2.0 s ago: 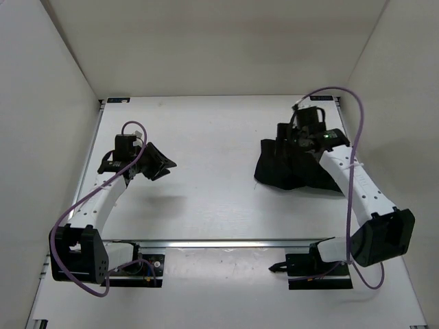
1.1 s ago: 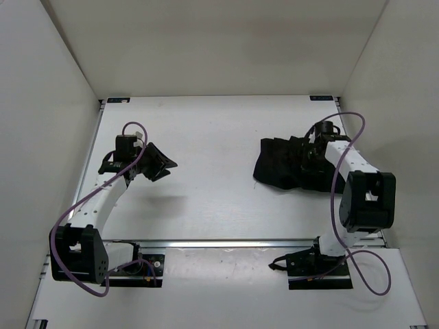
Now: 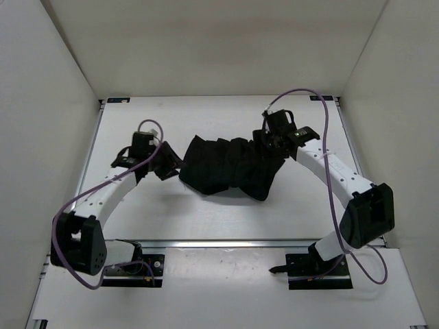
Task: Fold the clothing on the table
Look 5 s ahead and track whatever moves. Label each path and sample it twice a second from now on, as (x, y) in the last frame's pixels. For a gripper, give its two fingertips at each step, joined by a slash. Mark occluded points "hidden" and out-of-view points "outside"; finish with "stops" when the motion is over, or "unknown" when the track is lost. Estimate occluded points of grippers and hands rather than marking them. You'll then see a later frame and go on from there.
black pleated skirt: (231, 166) (231, 166) (230, 159) (221, 145) (218, 156) (218, 162) (218, 162) (220, 162) (228, 166) (229, 162) (226, 149)
robot's left gripper: (179, 172)/(188, 165) (198, 195)/(212, 188) (206, 183)/(206, 183) (185, 143)/(186, 143) (184, 148)/(191, 142) (199, 163)/(208, 157) (195, 180)/(209, 175) (194, 173)/(194, 173) (204, 169)/(215, 163) (205, 175)/(209, 174) (191, 90)/(191, 89)
robot's right gripper: (257, 158)/(271, 156) (265, 196)/(280, 196) (261, 182)/(261, 182) (270, 136)/(270, 136) (273, 136)/(280, 138) (238, 157)/(248, 157) (236, 178)/(243, 178) (244, 170)/(244, 170) (246, 183)/(246, 183) (244, 182)/(244, 182) (247, 106)/(247, 106)

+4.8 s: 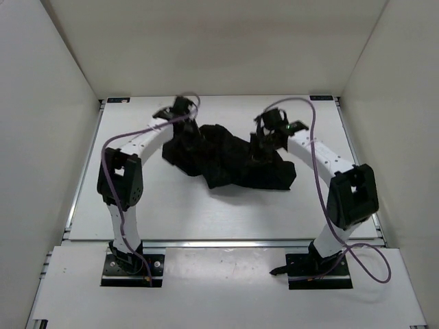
black pleated skirt: (229, 159) (220, 132) (228, 156) (234, 174) (229, 172) (225, 175) (222, 171) (229, 119) (223, 170) (225, 186) (227, 161)
robot's left gripper: (205, 147)/(206, 147) (174, 122)/(175, 121) (186, 208)/(192, 202) (193, 209)/(193, 209) (187, 194)/(187, 193) (183, 215)/(184, 215) (180, 209)/(181, 209) (185, 103)/(185, 103) (186, 216)/(186, 215) (180, 223)/(180, 222) (184, 140)/(187, 135)
robot's right gripper: (246, 165)/(246, 165) (264, 119)/(264, 119) (269, 197)/(281, 202) (268, 216)/(268, 216) (277, 197)/(284, 198) (268, 209)/(282, 217) (266, 203)/(266, 203) (269, 106)/(269, 106) (268, 210)/(268, 210) (270, 228)/(270, 228) (271, 140)/(275, 143)

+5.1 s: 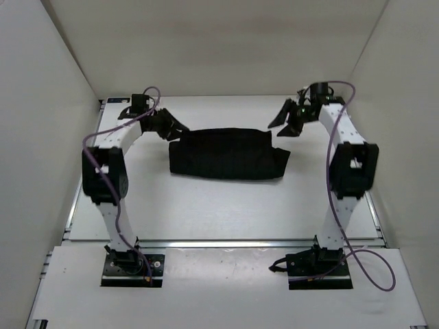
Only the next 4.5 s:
black pleated skirt: (227, 154) (224, 154) (227, 154) (232, 155) (236, 157) (223, 161) (219, 163) stops
robot's left gripper: (185, 135)/(189, 129) (182, 151)/(184, 140) (169, 165)/(177, 154) (186, 170)/(186, 170) (204, 180)/(204, 180) (201, 182)/(201, 182) (198, 185)/(201, 183) (178, 175)/(184, 168) (156, 152)/(161, 143) (151, 149)/(156, 140)
robot's right gripper: (270, 128)/(277, 134) (277, 149)/(289, 156) (264, 165)/(274, 174) (282, 171)/(282, 171) (263, 143)/(263, 143) (210, 176)/(210, 176) (207, 178)/(207, 178) (206, 175)/(207, 174) (197, 182)/(203, 176) (211, 176)/(218, 170)

